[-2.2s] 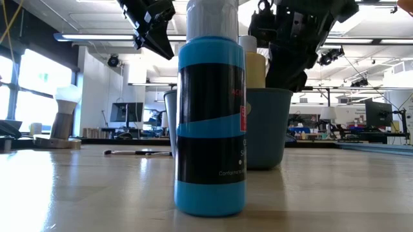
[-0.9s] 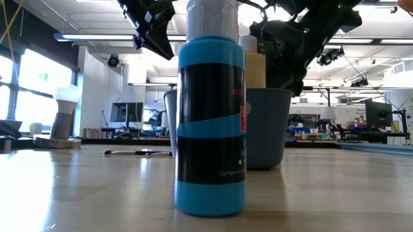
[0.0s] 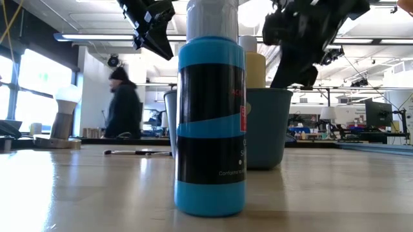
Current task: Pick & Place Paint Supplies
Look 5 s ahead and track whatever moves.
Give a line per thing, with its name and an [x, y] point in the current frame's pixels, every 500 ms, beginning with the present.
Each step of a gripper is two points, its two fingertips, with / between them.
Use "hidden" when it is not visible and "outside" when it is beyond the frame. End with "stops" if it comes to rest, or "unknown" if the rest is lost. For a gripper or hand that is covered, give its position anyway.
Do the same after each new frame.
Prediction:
ochre paint bottle: [248, 92] [248, 92] [248, 92] [248, 92] [245, 93] [239, 94] hidden hidden hidden hidden hidden
robot's right gripper: [271, 90]/[271, 90] [293, 74]/[293, 74] [279, 70]/[279, 70] [269, 78]/[269, 78] [250, 93]/[250, 93] [242, 96]/[242, 96] [235, 99]/[235, 99] [233, 99]/[233, 100] [238, 95]/[238, 95] [268, 54]/[268, 54] [286, 58]/[286, 58]

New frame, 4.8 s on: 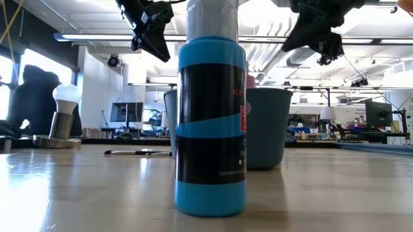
robot's right gripper: [283, 49]/[284, 50] [284, 64]/[284, 64] [281, 63]/[281, 63] [280, 62]/[280, 62] [280, 67]/[280, 67] [280, 67]/[280, 67] [278, 75]/[278, 77] [276, 79]/[276, 84] [271, 104]/[272, 105] [266, 109]/[268, 111] [266, 109]/[268, 111]

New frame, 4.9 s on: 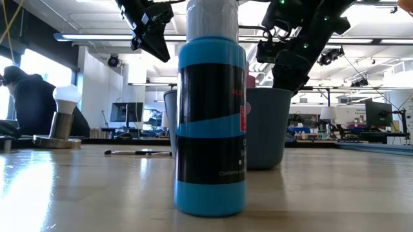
yellow paint bottle: hidden hidden hidden hidden hidden hidden hidden hidden [269, 79] [273, 53] [269, 51]
robot's right gripper: [266, 109]/[268, 111] [266, 109]/[268, 111] [266, 109]/[268, 111] [266, 109]/[268, 111] [266, 109]/[268, 111] [266, 109]/[268, 111] [266, 109]/[268, 111] [267, 108]/[268, 109] [271, 72]/[272, 75] [275, 28]/[276, 35] [280, 14]/[281, 24]

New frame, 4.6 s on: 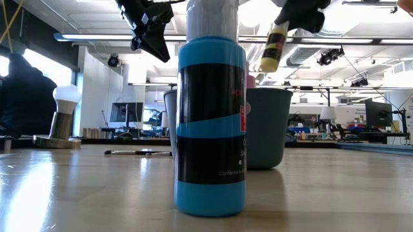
yellow paint bottle: [274, 46] [268, 52] [262, 57] [258, 80] [254, 102] hidden hidden hidden hidden hidden hidden
robot's left gripper: [167, 61]/[169, 59] [167, 61]/[169, 59] [167, 61]/[169, 59] [167, 61]/[169, 59] [167, 61]/[169, 59] [167, 61]/[169, 59] [167, 61]/[169, 59] [167, 61]/[169, 59] [167, 61]/[169, 59] [167, 61]/[169, 59] [176, 55]/[178, 52]
robot's right gripper: [276, 24]/[277, 31] [279, 12]/[279, 22] [263, 27]/[264, 38] [249, 65]/[251, 72] [247, 79]/[250, 83] [252, 89]/[255, 92] [252, 88]/[255, 92] [249, 79]/[251, 84] [256, 14]/[258, 26] outside outside

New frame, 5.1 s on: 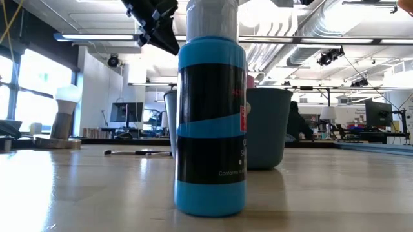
robot's right gripper: outside [251, 15]/[254, 23] [254, 4]/[257, 11] [261, 58]/[264, 63] [265, 76]/[264, 79] [263, 77]/[262, 79] [262, 87]/[260, 90] [257, 91]/[257, 94] [258, 114]/[258, 114] stops

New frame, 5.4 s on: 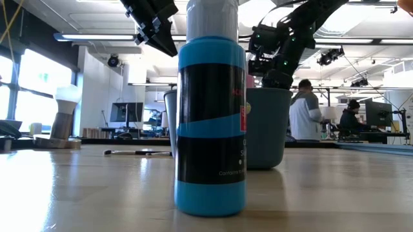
magenta paint bottle: hidden hidden hidden [275, 41] [275, 22] [263, 21] [250, 46] [245, 58] [244, 74] [242, 91] [240, 107]
robot's right gripper: [260, 115]/[260, 115] [264, 112]/[264, 112] [270, 62]/[272, 64] [278, 19]/[279, 25] outside/[287, 1] outside/[268, 8] [252, 16]/[255, 28] [246, 26]/[249, 36] [249, 24]/[252, 35] [243, 70]/[247, 76] [239, 78]/[243, 84]

